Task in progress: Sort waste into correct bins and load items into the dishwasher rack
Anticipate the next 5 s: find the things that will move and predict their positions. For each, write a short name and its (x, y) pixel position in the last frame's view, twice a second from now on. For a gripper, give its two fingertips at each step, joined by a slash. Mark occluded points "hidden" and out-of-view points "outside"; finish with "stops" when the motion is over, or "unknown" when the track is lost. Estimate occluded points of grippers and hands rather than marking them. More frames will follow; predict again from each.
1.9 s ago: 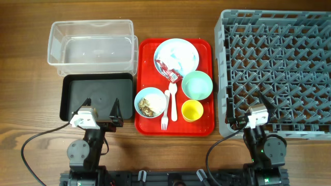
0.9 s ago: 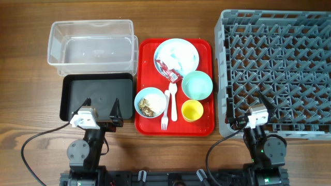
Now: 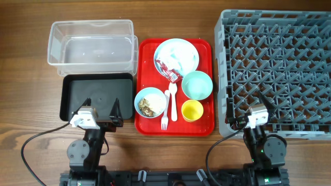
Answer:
robot's left gripper: (90, 98)/(116, 99) (90, 98)/(116, 99) (90, 98)/(116, 99) (90, 97)/(116, 98) (86, 94)/(115, 96) (85, 77)/(114, 77) (112, 49)/(140, 49) (159, 51)/(183, 53) (163, 56)/(188, 47) (164, 62)/(186, 52) (166, 62)/(187, 53)
robot's right gripper: (228, 98)/(257, 91) (228, 98)/(257, 91) (227, 98)/(257, 91) (227, 97)/(258, 89) (221, 101)/(250, 88) (215, 96)/(240, 79) (209, 77)/(230, 66) (207, 79)/(227, 72) (207, 81)/(227, 74) (207, 83)/(227, 76) (206, 82)/(227, 77)

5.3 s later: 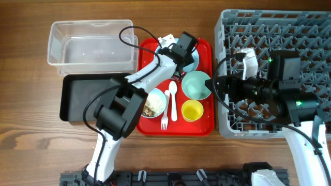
red wrapper: (169, 71) (170, 70) (171, 68) (171, 67) (171, 67) (171, 67) (171, 67) (171, 67) (171, 68) (169, 68) (149, 60)
robot's left gripper: (168, 64)/(186, 56) (178, 60)/(178, 60) (172, 51)/(172, 51) (125, 43)/(125, 43) (98, 55)/(114, 36) (144, 54)/(162, 44) (167, 69)/(184, 61) (172, 67)/(177, 65) (167, 67)/(181, 60) (173, 65)/(173, 65) (141, 45)/(141, 45)

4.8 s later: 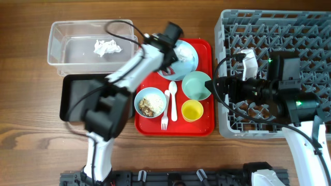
small crumpled white napkin: (183, 53) (183, 53) (183, 53) hidden hidden hidden hidden hidden (110, 56) hidden (110, 56)
red wrapper: (165, 68) (124, 50) (120, 48) (120, 48) (120, 48) (120, 48) (120, 48) (120, 48) (120, 48) hidden (120, 48)
robot's left gripper: (162, 60)/(162, 60) (116, 43)/(118, 41) (114, 42)/(133, 25) (170, 48)/(193, 43) (176, 53)/(197, 51) (182, 54)/(187, 53) (169, 54)/(169, 54) (116, 44)/(116, 43) (96, 57)/(118, 44) (117, 67)/(140, 60) (164, 96)/(185, 95)

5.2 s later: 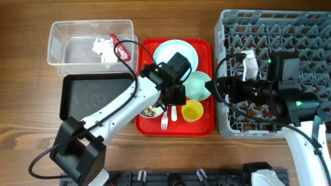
light blue bowl: (151, 102) (151, 102) (151, 102) (151, 103) (152, 103) (145, 103) (132, 100) (119, 94) (107, 91) (103, 86) (102, 80)
rice and food scraps: (150, 105) (150, 105) (150, 105) (151, 106) (152, 106) (144, 106) (129, 101) (113, 96) (100, 99) (96, 102) (97, 101)
robot's left gripper: (164, 102)/(181, 101) (163, 100)/(177, 98) (165, 101)/(173, 100) (165, 103)/(171, 102) (167, 102)/(168, 102) (164, 101)/(164, 101) (145, 88)/(145, 88) (121, 84)/(121, 84) (101, 84)/(101, 84) (96, 78)/(96, 78) (92, 74)/(92, 74)

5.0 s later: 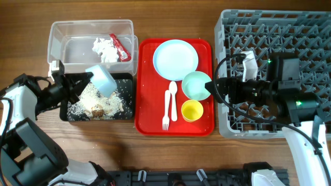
light blue bowl: (102, 80) (102, 79) (104, 79) (111, 80) (124, 82) (142, 87) (152, 91) hidden (151, 91) stops
robot's left gripper: (92, 74)/(92, 74) (90, 72)/(90, 72) (93, 72)/(93, 72) (99, 73)/(99, 73) (123, 70)/(123, 70) (172, 88)/(172, 88) (167, 93)/(167, 93) (159, 92)/(175, 92) (180, 94)/(195, 96) (185, 105)/(190, 106) (187, 103)/(187, 103)

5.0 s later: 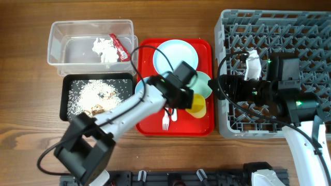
yellow cup: (195, 105) (183, 78) (178, 68) (177, 69) (177, 70) (220, 80) (242, 93) (243, 99) (241, 100) (237, 102) (237, 102)
robot's left gripper: (187, 103)/(187, 103) (167, 72)/(167, 72) (169, 72)/(169, 71) (171, 73)/(171, 73) (171, 74)/(171, 72) (166, 75)/(171, 70) (151, 84)/(164, 80) (148, 83)/(161, 79) (148, 83)/(161, 79) (146, 83)/(160, 80) (127, 75)/(142, 70)
robot's right gripper: (209, 82)/(231, 82) (202, 80)/(218, 75) (195, 79)/(197, 63) (183, 81)/(184, 68) (179, 77)/(182, 68) (223, 77)/(237, 80) (237, 96)/(256, 101) (238, 92)/(255, 96) (229, 98)/(256, 104) (229, 66)/(255, 71) (182, 73)/(202, 72)

